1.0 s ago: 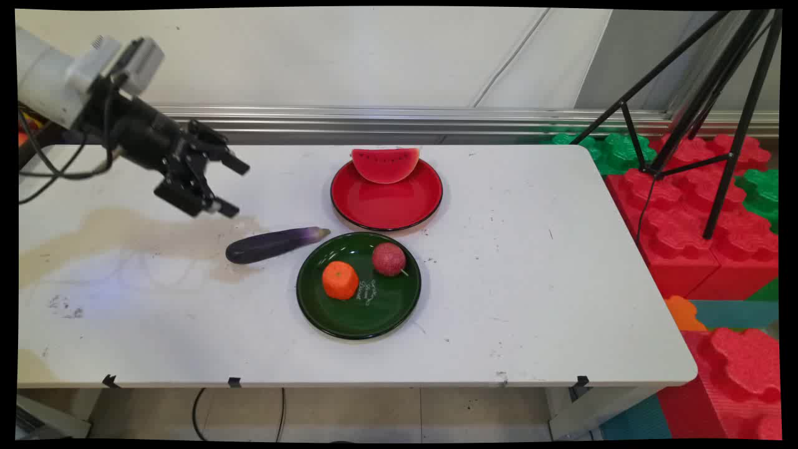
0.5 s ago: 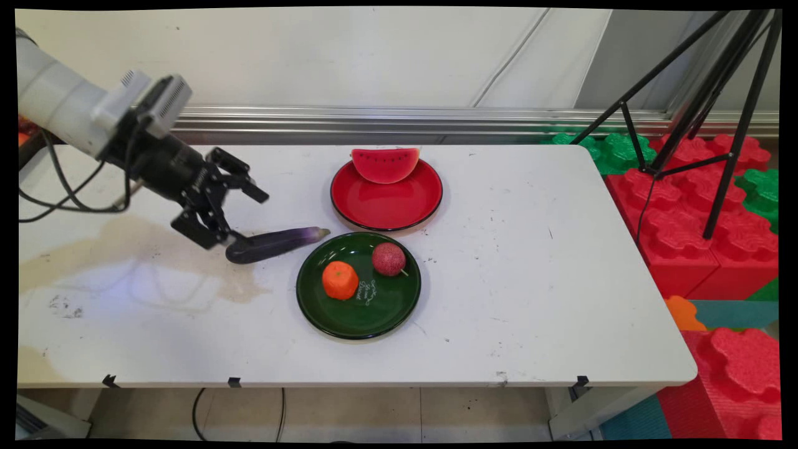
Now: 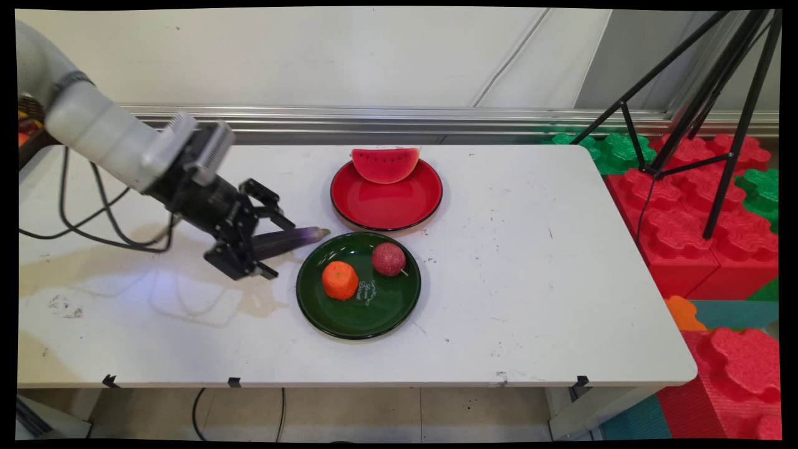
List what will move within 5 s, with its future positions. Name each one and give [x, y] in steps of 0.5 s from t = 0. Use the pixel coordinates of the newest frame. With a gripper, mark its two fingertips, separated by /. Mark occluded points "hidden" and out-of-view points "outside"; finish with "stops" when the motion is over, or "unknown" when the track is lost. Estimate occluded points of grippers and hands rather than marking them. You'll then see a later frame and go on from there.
orange tangerine: [340, 279] [340, 279] [340, 279] [341, 280] [342, 281] [338, 277] [328, 264] [309, 250] [288, 237] [270, 239] [259, 255]
black robot gripper: [274, 276]/[293, 227] [295, 287]/[312, 239] [315, 298]/[330, 251] [327, 296]/[338, 257] [339, 294]/[345, 263] [336, 291]/[343, 260] [326, 278]/[334, 247] [306, 263]/[314, 234] [285, 249]/[293, 221] [268, 251]/[275, 224] [257, 268]/[265, 239]

